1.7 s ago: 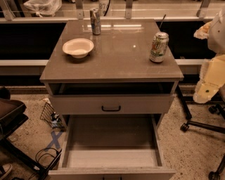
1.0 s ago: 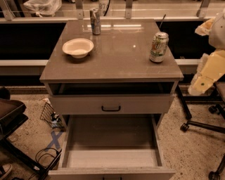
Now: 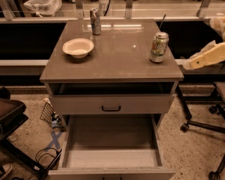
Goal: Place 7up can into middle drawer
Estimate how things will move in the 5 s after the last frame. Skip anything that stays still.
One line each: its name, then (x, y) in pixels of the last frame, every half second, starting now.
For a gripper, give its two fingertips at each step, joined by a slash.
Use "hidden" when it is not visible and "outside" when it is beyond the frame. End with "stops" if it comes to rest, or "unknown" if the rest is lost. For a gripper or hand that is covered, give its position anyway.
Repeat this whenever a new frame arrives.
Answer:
green and white 7up can: (159, 47) (159, 47) (159, 47) (159, 47) (159, 47) (159, 47) (158, 46) (156, 46) (155, 46) (158, 38) (163, 45)
robot gripper with yellow fingers: (185, 65)/(212, 23) (179, 61)/(205, 24) (172, 55)/(198, 24) (165, 50)/(191, 25) (161, 49)/(186, 27) (158, 48)/(179, 30) (154, 44)/(168, 32) (151, 42)/(161, 34) (150, 42)/(159, 34) (152, 35)/(162, 23) (156, 43)/(167, 28)

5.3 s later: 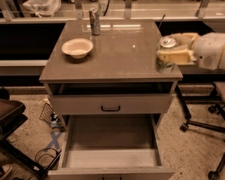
green and white 7up can: (166, 55) (158, 80) (155, 89) (146, 93) (133, 108) (121, 121) (119, 128) (117, 129) (110, 130) (104, 134) (97, 137)
robot gripper with yellow fingers: (158, 54)/(169, 37) (150, 81)/(160, 64) (147, 90)/(157, 73) (139, 94)/(149, 78) (126, 110)/(134, 94) (116, 125)/(122, 109) (114, 132)/(119, 116) (112, 133)/(117, 118) (105, 134)/(111, 119) (99, 137)/(104, 123) (93, 141)/(97, 127)

